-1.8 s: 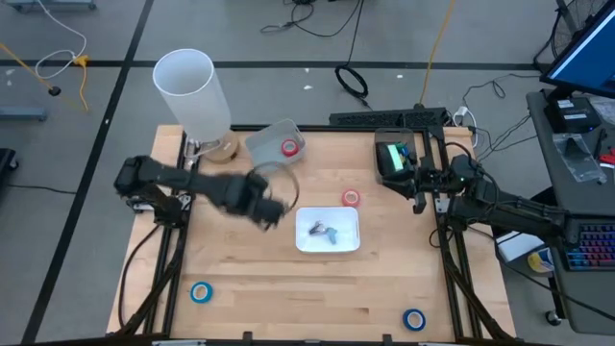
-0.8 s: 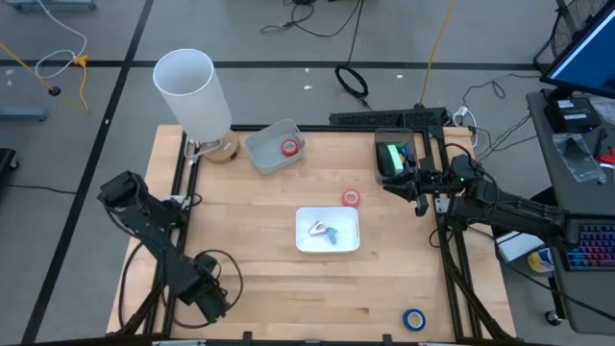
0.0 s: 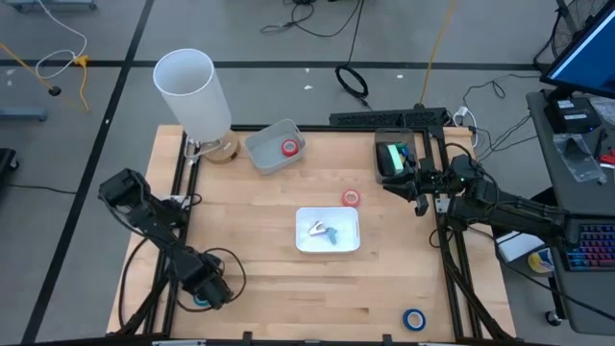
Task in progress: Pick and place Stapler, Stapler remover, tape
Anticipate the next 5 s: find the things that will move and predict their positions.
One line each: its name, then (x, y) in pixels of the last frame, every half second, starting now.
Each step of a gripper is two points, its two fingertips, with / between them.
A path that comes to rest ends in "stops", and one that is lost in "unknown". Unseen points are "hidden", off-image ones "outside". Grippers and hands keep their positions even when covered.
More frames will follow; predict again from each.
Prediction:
light blue tape roll: (202, 296) (264, 240) (292, 156) hidden hidden hidden hidden hidden hidden (260, 163) (260, 163)
robot's left gripper: (197, 293)/(200, 294) (261, 240)/(263, 241) (287, 145)/(289, 146) (291, 135)/(293, 136) (265, 144)/(267, 145) (252, 156)/(254, 157) (254, 159)/(257, 160) (255, 161)/(259, 164) (261, 151)/(271, 157) (286, 173)/(297, 182) (306, 219)/(316, 230)
robot's right gripper: (384, 186)/(383, 181) (384, 186)/(383, 181) (384, 186)/(383, 181) (383, 186)/(382, 181) (383, 185)/(382, 181) (383, 186)/(382, 181) (383, 186)/(382, 181) (383, 186)/(382, 181) (383, 186)/(382, 181) (388, 201)/(385, 198) (407, 225)/(401, 222)

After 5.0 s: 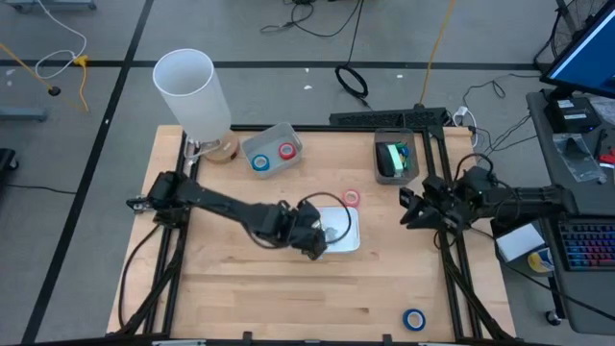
dark blue tape roll: (414, 320) (414, 320) (414, 320) (414, 320) (414, 320) (414, 320) (414, 320) (414, 320) (414, 322) (415, 322) (400, 304)
robot's left gripper: (306, 219)/(316, 230) (316, 236)/(326, 247) (309, 236)/(318, 247) (283, 227)/(290, 237) (278, 227)/(286, 237) (276, 233)/(283, 244) stops
robot's right gripper: (407, 225)/(401, 222) (412, 254)/(409, 252) (405, 279)/(403, 276) (429, 297)/(428, 294) (422, 306)/(422, 305) (421, 310)/(420, 301) (418, 316)/(416, 304) (415, 318)/(413, 308) (419, 320)/(418, 310) (415, 312)/(415, 306) (401, 302)/(401, 300)

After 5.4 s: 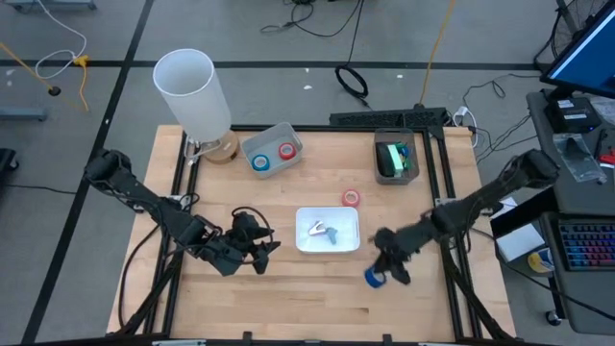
dark blue tape roll: (375, 277) (351, 247) (328, 218) (319, 210) (314, 204) (311, 203) (309, 202) (303, 203) (293, 176) hidden hidden
robot's left gripper: (276, 232)/(282, 243) (279, 221)/(287, 231) (297, 194)/(304, 206) (297, 189)/(305, 202) (299, 191)/(306, 205) (301, 189)/(308, 203) (306, 188)/(311, 198) (303, 198)/(304, 200) (292, 172)/(293, 173) (286, 137)/(288, 138) (281, 150)/(283, 151)
robot's right gripper: (374, 274)/(373, 272) (341, 222)/(340, 221) (324, 216)/(323, 215) (316, 210)/(316, 210) (312, 204)/(312, 205) (308, 203)/(308, 203) (308, 204)/(308, 204) (312, 202)/(311, 203) (323, 193)/(319, 194) (332, 176)/(327, 175) (364, 183)/(356, 177)

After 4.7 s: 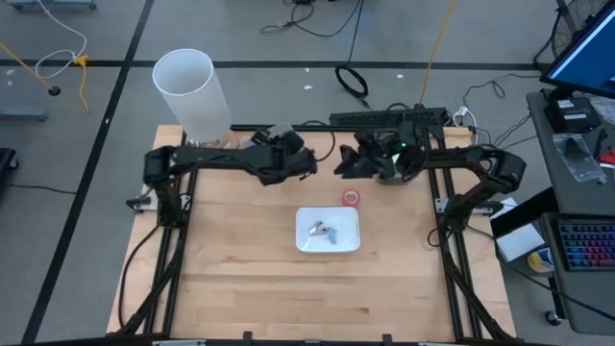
robot's left gripper: (283, 136)/(284, 138) (272, 152)/(274, 152) (263, 143)/(265, 143) (265, 148)/(267, 148) (264, 148)/(267, 148) (263, 144)/(266, 144) (263, 145)/(266, 146) (257, 146)/(267, 147) (268, 149)/(280, 150) (285, 168)/(297, 174) (280, 176)/(290, 182)
robot's right gripper: (341, 175)/(334, 172) (375, 177)/(367, 171) (384, 165)/(378, 158) (384, 165)/(378, 158) (384, 165)/(378, 158) (383, 165)/(377, 158) (383, 165)/(377, 159) (383, 165)/(377, 159) (383, 165)/(377, 159) (379, 140)/(375, 137) (377, 155)/(371, 148)

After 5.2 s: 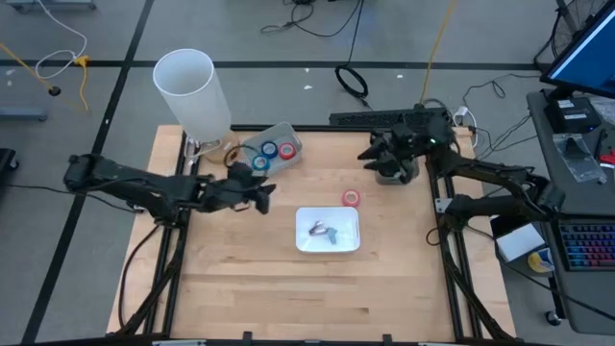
pink tape roll: (351, 198) (351, 198) (351, 198) (351, 198) (350, 193) (349, 182) (334, 163) (324, 166) (322, 169) stops
robot's left gripper: (270, 178)/(279, 185) (250, 183)/(256, 191) (245, 183)/(250, 192) (246, 185)/(251, 194) (246, 185)/(251, 194) (247, 183)/(251, 190) (261, 170)/(265, 178) (287, 166)/(291, 174) (306, 167)/(310, 173) (309, 168)/(313, 171) (322, 169)/(325, 173)
robot's right gripper: (366, 164)/(360, 157) (347, 184)/(346, 174) (349, 198)/(350, 189) (353, 196)/(354, 188) (351, 198)/(353, 190) (352, 184)/(352, 182) (333, 155)/(334, 154) (321, 159)/(321, 157) (318, 165)/(318, 163) stops

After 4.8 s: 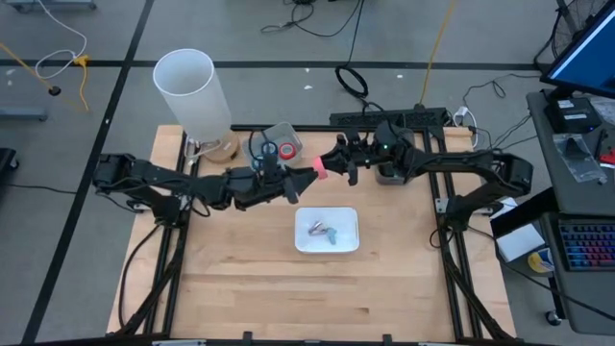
pink tape roll: (319, 168) (317, 170) (310, 179) hidden hidden hidden hidden hidden hidden hidden hidden
robot's left gripper: (314, 168)/(318, 172) (324, 173)/(327, 176) (320, 180)/(321, 180) (289, 151)/(291, 151) (285, 147)/(286, 147) (284, 151)/(286, 151) (279, 153)/(281, 153) (278, 155)/(282, 155) (275, 153)/(286, 155) (275, 152)/(289, 156) (263, 169)/(278, 175)
robot's right gripper: (316, 163)/(315, 162) (314, 165)/(314, 164) (320, 182)/(318, 175) (329, 170)/(326, 164) (332, 161)/(329, 155) (332, 159)/(330, 154) (334, 162)/(330, 156) (334, 161)/(330, 156) (333, 161)/(330, 156) (333, 161)/(330, 156) (339, 158)/(339, 155)

